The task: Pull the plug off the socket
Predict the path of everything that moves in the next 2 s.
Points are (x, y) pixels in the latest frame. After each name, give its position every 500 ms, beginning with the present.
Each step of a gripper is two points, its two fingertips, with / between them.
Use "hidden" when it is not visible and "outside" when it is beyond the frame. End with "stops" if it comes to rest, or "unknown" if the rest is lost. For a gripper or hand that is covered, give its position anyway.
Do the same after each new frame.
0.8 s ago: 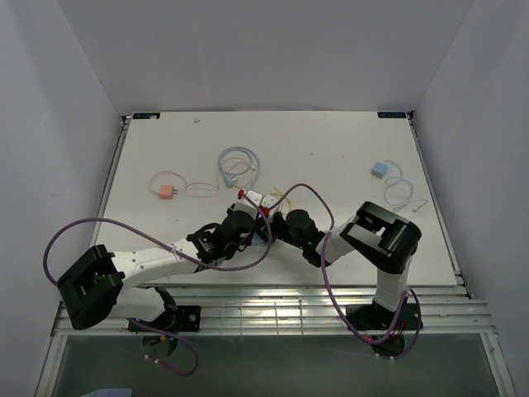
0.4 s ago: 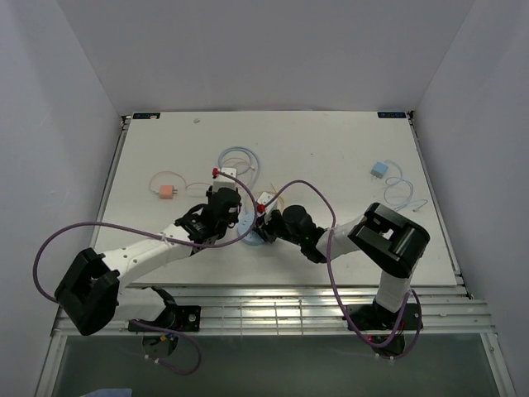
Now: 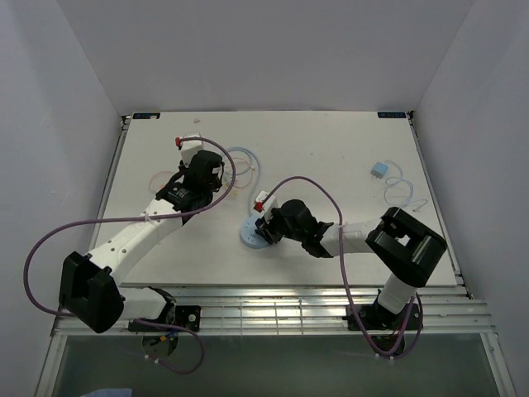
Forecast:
robot's left gripper: (202, 178)/(211, 175) (190, 218)/(197, 214) (185, 243)/(206, 228) (168, 195)/(192, 175) (163, 191)/(188, 172)
robot's right gripper: (255, 230)/(261, 222) (272, 199)/(292, 182) (303, 195)/(328, 187) (342, 191)/(370, 193) (356, 186)/(385, 190)

